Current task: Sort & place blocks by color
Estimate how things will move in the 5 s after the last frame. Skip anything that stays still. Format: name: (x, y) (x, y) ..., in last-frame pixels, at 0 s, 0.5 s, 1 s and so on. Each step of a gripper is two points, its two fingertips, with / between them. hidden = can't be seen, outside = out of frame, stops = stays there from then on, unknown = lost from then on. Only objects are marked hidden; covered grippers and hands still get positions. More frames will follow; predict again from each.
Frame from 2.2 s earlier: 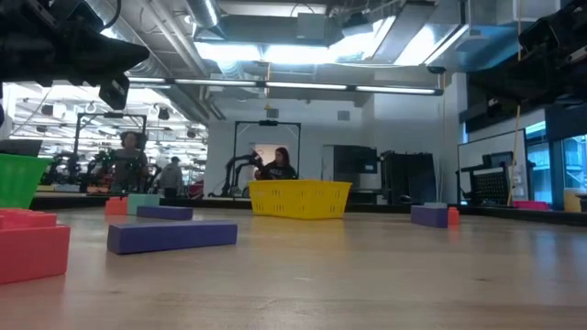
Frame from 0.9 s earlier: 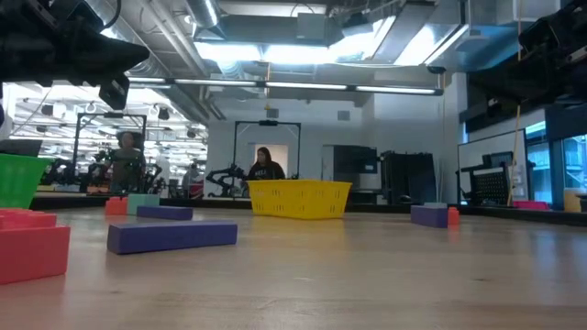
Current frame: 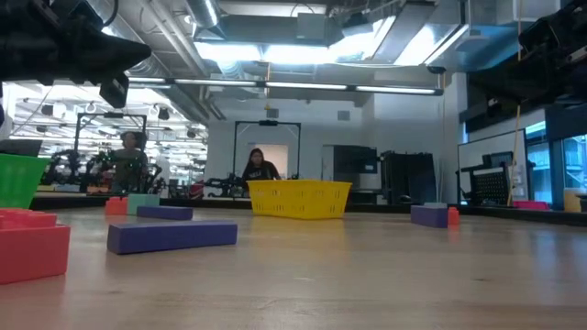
robot's left gripper: (149, 51)/(149, 51) (148, 5)/(148, 5) (184, 35)/(184, 35) (220, 46)/(220, 46) (222, 82)/(224, 73) (225, 94)/(217, 83) (226, 115)/(216, 107) (222, 158)/(207, 154) (181, 206)/(159, 205) (173, 219)/(149, 220) (172, 219)/(152, 221)

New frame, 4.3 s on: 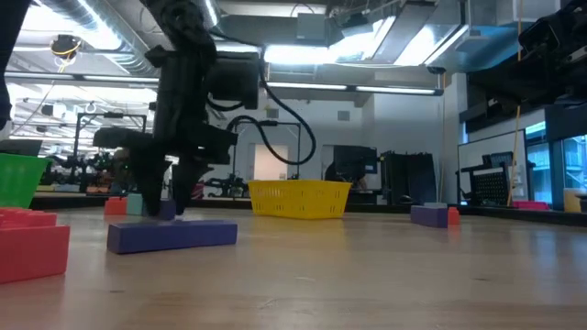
purple rectangular block: (162, 210) (166, 207) (169, 204) (183, 186) (240, 101) (280, 13) (283, 2) (283, 1) hidden hidden hidden
robot's left gripper: (176, 216)/(153, 217) (174, 219)/(150, 221) (167, 220)/(156, 221) (189, 199)/(185, 199) (262, 86)/(262, 84) (289, 7)/(290, 2) outside outside outside outside outside
robot's right gripper: (467, 79)/(465, 81) (467, 79)/(465, 81) (467, 79)/(465, 81) (467, 79)/(465, 81) (467, 80)/(465, 81) (467, 80)/(464, 82) (467, 80)/(465, 82) (471, 47)/(469, 48) outside outside outside

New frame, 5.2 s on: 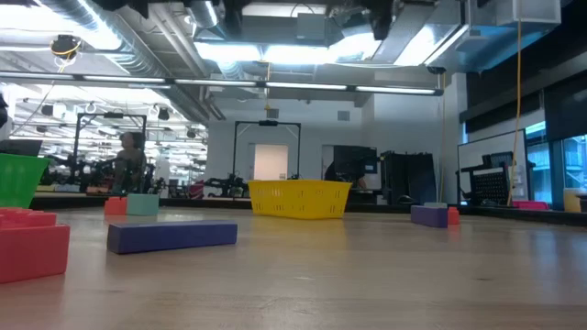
purple rectangular block: hidden hidden hidden hidden hidden hidden (328, 35) (315, 116) (305, 171) hidden hidden
robot's right gripper: outside outside/(301, 22) outside/(300, 1) outside (354, 5)/(354, 12) outside/(366, 1) outside/(341, 4) (300, 151)/(305, 154) (297, 190)/(303, 192) (293, 187)/(305, 193) (293, 172)/(305, 178)

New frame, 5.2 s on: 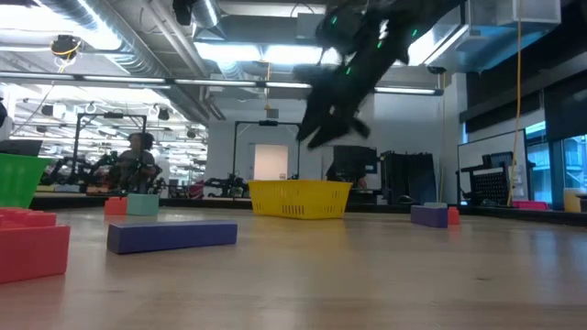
purple rectangular block: (429, 216) (429, 216) (429, 216) (429, 216) (429, 216) (429, 216) (429, 216) (429, 216) (428, 216) (424, 214) (399, 173)
robot's right gripper: (298, 136)/(308, 144) (340, 37)/(343, 54) outside outside (406, 112)/(421, 120) (417, 182)/(437, 183) (411, 209)/(431, 209) (414, 223)/(434, 221) (408, 224)/(428, 222) (414, 224)/(425, 223) (403, 192)/(408, 192)

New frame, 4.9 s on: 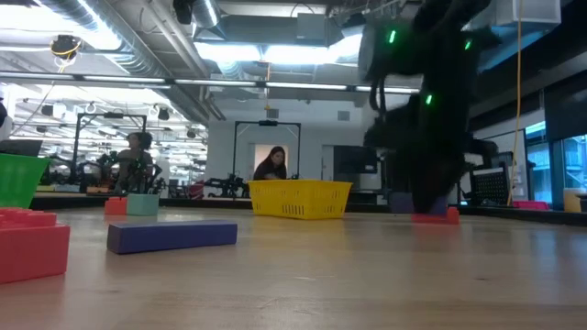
purple rectangular block: (417, 204) (325, 52) (300, 15) (298, 6) hidden hidden hidden hidden hidden (273, 6) (266, 2)
robot's right gripper: (411, 211)/(418, 211) (306, 53)/(308, 61) (294, 25)/(296, 33) (292, 13)/(294, 22) outside outside outside/(288, 4) outside/(288, 4) outside/(288, 7) outside/(333, 23) outside/(350, 14)

